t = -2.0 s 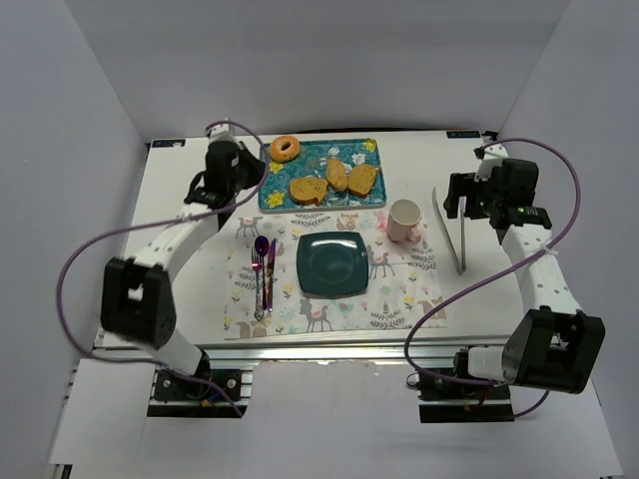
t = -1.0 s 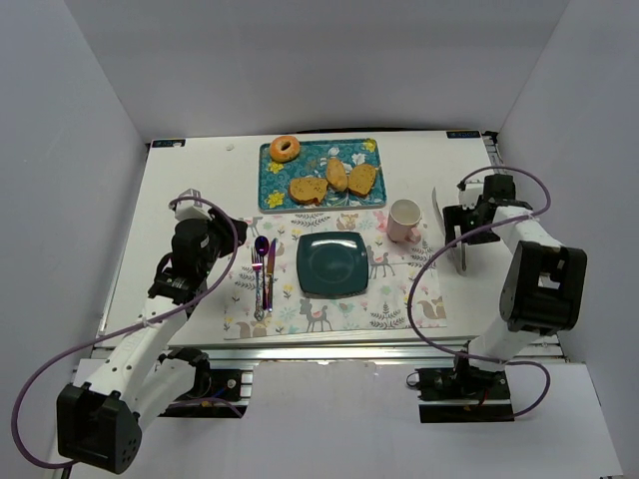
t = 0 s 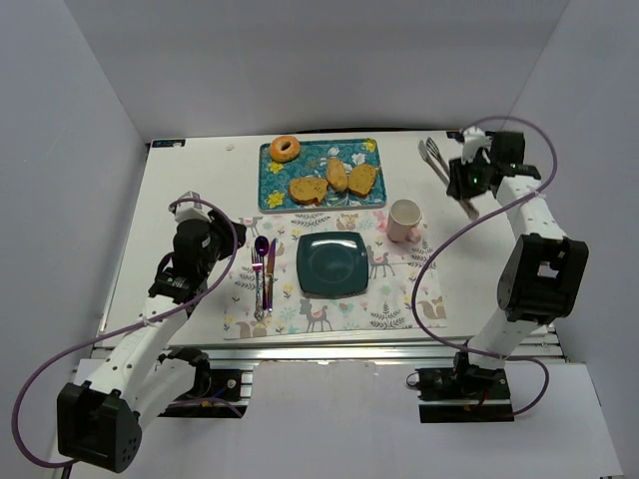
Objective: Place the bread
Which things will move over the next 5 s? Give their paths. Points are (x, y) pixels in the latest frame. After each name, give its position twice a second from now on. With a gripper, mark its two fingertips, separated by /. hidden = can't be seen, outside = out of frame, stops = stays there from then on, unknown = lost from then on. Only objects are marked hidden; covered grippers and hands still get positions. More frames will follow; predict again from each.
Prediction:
metal tongs: (447, 178) (394, 154) (376, 166) (369, 178) (367, 180) (366, 179) (368, 173) (369, 182) (369, 182) (369, 183) (366, 188)
robot's right gripper: (447, 193)/(457, 190) (391, 162)/(398, 158) (371, 169)/(380, 170) (367, 186)/(375, 187) (364, 189)/(373, 190) (365, 187)/(373, 188) (367, 181)/(377, 182) (368, 188)/(377, 189) (367, 189)/(376, 191) (368, 189)/(377, 190) (363, 197)/(372, 199)

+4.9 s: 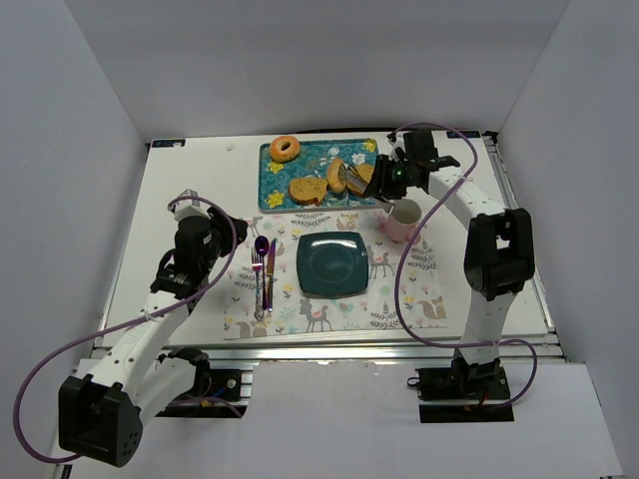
metal tongs: (366, 187) (365, 192) (364, 189) (363, 199) (369, 247) (373, 262) (376, 254) (378, 234) (379, 206) (379, 187) (378, 189)
oblong golden bread: (336, 176) (335, 175) (329, 170) (318, 182) (313, 236) (320, 254) (322, 252) stops
robot's right gripper: (364, 195)/(373, 197) (362, 200)/(366, 202) (368, 189)/(371, 190) (367, 212)/(370, 212) (377, 259)/(379, 258) (381, 271)/(383, 270) (382, 268)/(386, 264) (384, 228)/(388, 225) (388, 193)/(392, 190) (381, 196)/(385, 189) (381, 201)/(387, 192)

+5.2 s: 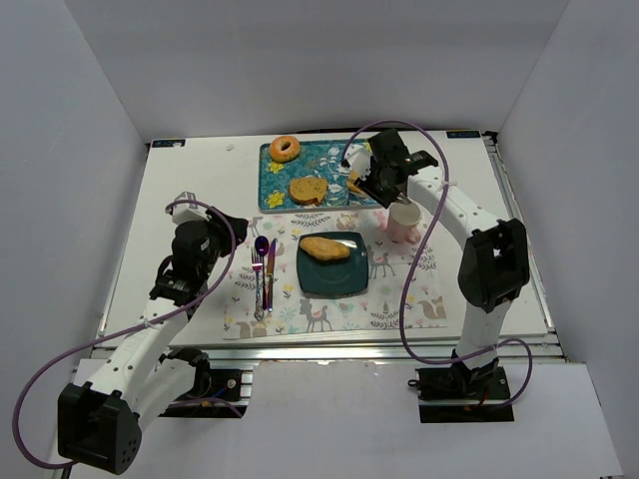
metal tongs: (377, 190) (377, 191) (377, 192) (376, 191) (376, 197) (379, 235) (382, 259) (381, 256) (385, 250) (450, 212) (459, 225)
brown bread slice: (361, 180) (361, 180) (361, 180) (357, 176) (341, 177) (331, 215) (333, 246) (333, 249) (332, 257) stops
robot's right gripper: (381, 201)/(387, 192) (383, 201)/(389, 192) (383, 203)/(389, 193) (384, 201)/(387, 196) (380, 192)/(383, 188) (391, 255)/(393, 250) (391, 264)/(392, 259) (390, 265)/(392, 253) (387, 257)/(388, 254) (455, 193)/(457, 193) (453, 236)/(464, 237)

